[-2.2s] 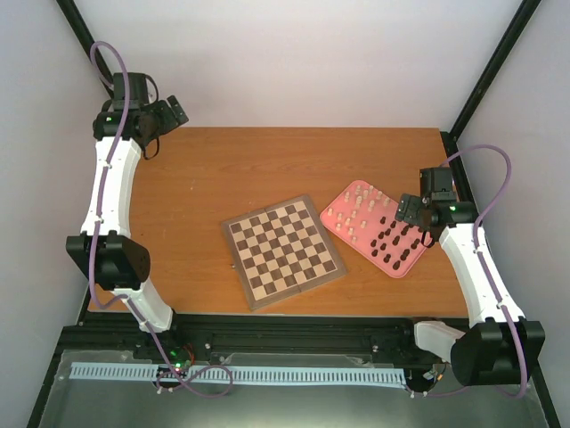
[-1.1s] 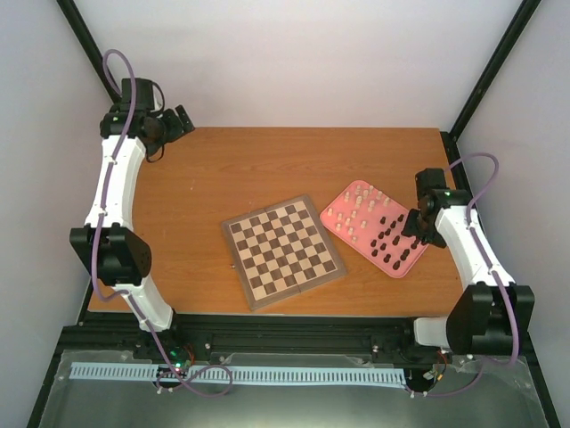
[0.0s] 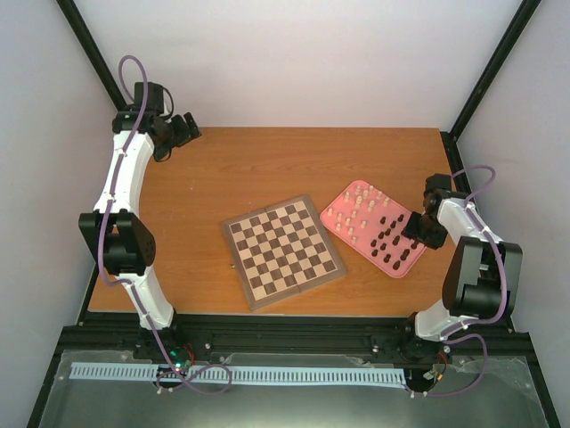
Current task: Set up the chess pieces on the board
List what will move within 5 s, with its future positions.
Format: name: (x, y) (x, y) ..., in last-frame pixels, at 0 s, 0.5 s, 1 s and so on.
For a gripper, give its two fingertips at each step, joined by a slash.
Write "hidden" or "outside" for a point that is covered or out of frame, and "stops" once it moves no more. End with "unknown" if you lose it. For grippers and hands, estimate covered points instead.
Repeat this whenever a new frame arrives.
robot's left gripper: (170, 148)/(198, 132) (171, 148)/(198, 132) (171, 148)/(199, 132) (172, 148)/(199, 132) (172, 148)/(199, 132) (171, 148)/(199, 132) (163, 154)/(192, 137) (160, 163)/(191, 146) stops
robot's right gripper: (411, 238)/(425, 244) (411, 239)/(423, 244) (413, 240)/(421, 244) (416, 242)/(418, 243) (420, 236)/(422, 237) (392, 196)/(395, 196) (299, 208)/(302, 207) (252, 244)/(254, 243) (247, 256)/(249, 254) stops

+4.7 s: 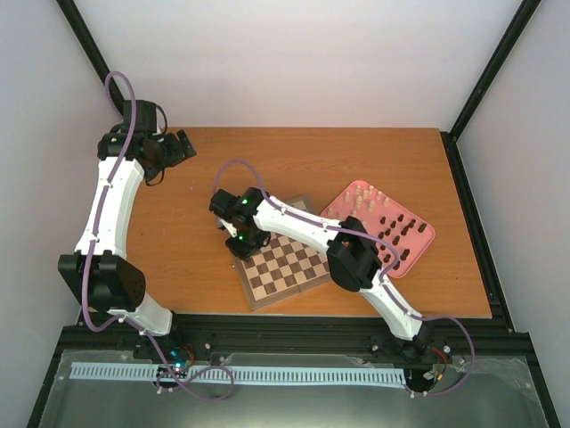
robot's right gripper: (245, 256)/(247, 255) (243, 260)/(248, 255) (236, 268)/(249, 255) (237, 268)/(250, 256) (239, 263)/(252, 251) (236, 256)/(250, 244) (239, 253)/(252, 242) stops

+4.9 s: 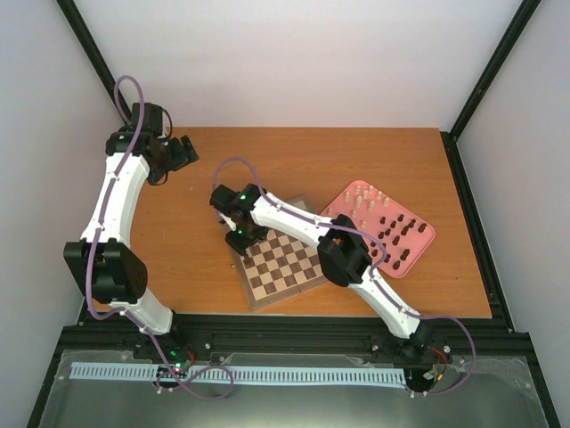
robot's left gripper: (164, 172)/(194, 156) (164, 171)/(194, 155) (164, 171)/(194, 155) (165, 171)/(194, 155) (165, 172)/(195, 156) (166, 175)/(196, 159) (166, 175)/(196, 159) (166, 175)/(196, 159) (165, 171)/(195, 155) (170, 172)/(199, 156) (177, 171)/(207, 157)
robot's right gripper: (239, 252)/(253, 240) (238, 254)/(251, 242) (241, 261)/(251, 250) (241, 264)/(249, 256) (244, 261)/(247, 259) (246, 260)/(249, 258) (242, 265)/(251, 257) (237, 264)/(254, 245) (309, 190)/(333, 185) (394, 234)/(418, 241) (412, 229)/(431, 240)

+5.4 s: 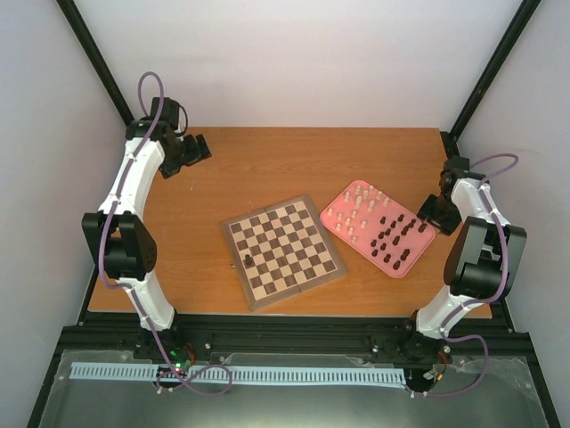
robot's right gripper: (424, 222)/(440, 232) (423, 218)/(436, 227) (422, 219)/(432, 226) (420, 222)/(429, 229) (421, 212)/(434, 221) (397, 216)/(410, 223) (397, 224)/(409, 231) (399, 227)/(407, 232) (402, 229)/(408, 232) (405, 227)/(408, 229) (361, 175)/(365, 175)

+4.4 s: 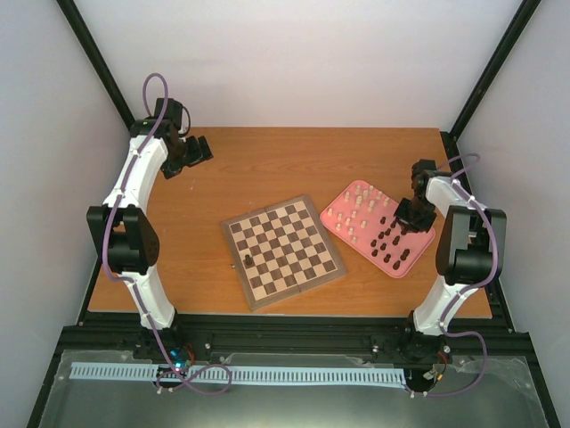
dark chess queen: (405, 230) hidden hidden hidden (243, 244) (243, 247) (244, 250) stops
robot's right gripper: (404, 229)/(407, 231) (385, 181)/(388, 182) (271, 197)/(274, 196) (248, 230)/(251, 228) (244, 246)/(246, 244) (244, 249)/(247, 247) (243, 252)/(245, 250) (243, 254)/(246, 251) (241, 256)/(250, 249) (241, 255)/(246, 251) (242, 254)/(245, 252)

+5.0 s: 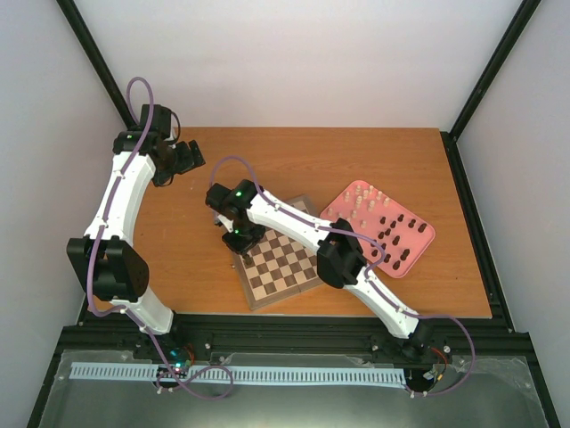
robot's right gripper: (242, 254)/(245, 252) (242, 254)/(245, 251) (242, 253)/(245, 251) (240, 253)/(245, 250) (238, 255)/(249, 246) (256, 220)/(275, 209) (390, 203)/(410, 206) (420, 221)/(437, 228) (418, 222)/(431, 229) (419, 226)/(428, 230) (422, 228)/(426, 230)

